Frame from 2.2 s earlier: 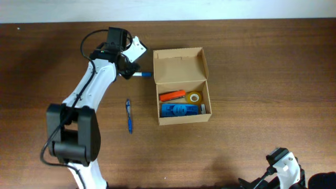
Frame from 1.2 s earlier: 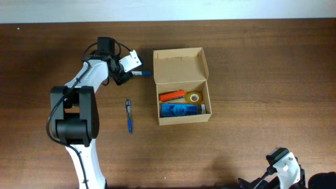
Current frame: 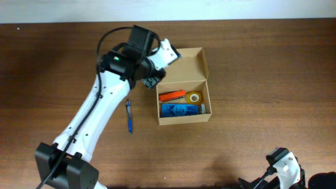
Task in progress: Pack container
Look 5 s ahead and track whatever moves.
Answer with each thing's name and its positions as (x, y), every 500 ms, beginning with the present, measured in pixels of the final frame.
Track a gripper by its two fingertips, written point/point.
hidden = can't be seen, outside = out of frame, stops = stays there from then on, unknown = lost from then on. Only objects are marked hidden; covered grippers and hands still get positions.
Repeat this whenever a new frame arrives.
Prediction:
white marker with blue cap: (165, 65) (177, 82) (180, 96) (181, 108) stops
robot's left gripper: (158, 70)/(159, 72) (171, 84)/(171, 86) (175, 90)/(176, 92) (172, 86)/(174, 98) (159, 81)/(165, 93) (124, 115)/(134, 120) (121, 120)/(135, 120) (119, 119)/(134, 117) (126, 122)/(130, 122) (134, 88)/(135, 88) (182, 88)/(182, 89)

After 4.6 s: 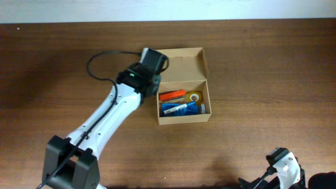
robot's left gripper: (142, 79)/(143, 79) (182, 93)/(182, 94) (175, 88)/(175, 99) (176, 72)/(183, 85) (137, 55)/(150, 64) (133, 54)/(146, 62) (137, 58)/(141, 60) (141, 62)/(142, 62) (143, 58)/(143, 58) (152, 61)/(152, 61) (156, 65)/(156, 65)
robot's right gripper: (240, 179)/(266, 159) (240, 179)/(266, 159) (240, 180)/(266, 159) (240, 180)/(266, 159) (240, 179)/(266, 159) (240, 179)/(266, 159) (248, 140)/(275, 130) (224, 89)/(248, 84) (218, 65)/(231, 67) (221, 68)/(221, 68) (207, 69)/(207, 69)

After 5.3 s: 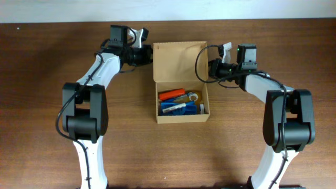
cardboard box with hinged lid: (181, 82) (178, 86) (179, 96) (180, 102) stops
robot's left gripper: (160, 57)/(160, 57) (159, 44)/(159, 44) (153, 62)/(153, 62) (160, 89)/(160, 89) (161, 110)/(161, 110) (156, 101)/(156, 101) (145, 144)/(145, 144) (136, 131)/(157, 150) (122, 123)/(147, 143) (113, 129)/(138, 140) (114, 132)/(138, 142)
robot's right gripper: (199, 67)/(199, 67) (196, 54)/(196, 54) (203, 82)/(203, 82) (198, 107)/(198, 107) (198, 111)/(198, 111) (222, 120)/(222, 120) (238, 162)/(238, 162) (225, 167)/(250, 158) stops

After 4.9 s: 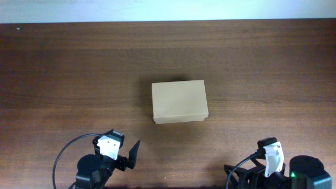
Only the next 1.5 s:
robot's right gripper: (225, 167)/(250, 158) (225, 167)/(250, 158) (220, 143)/(246, 129) (207, 151)/(227, 136)

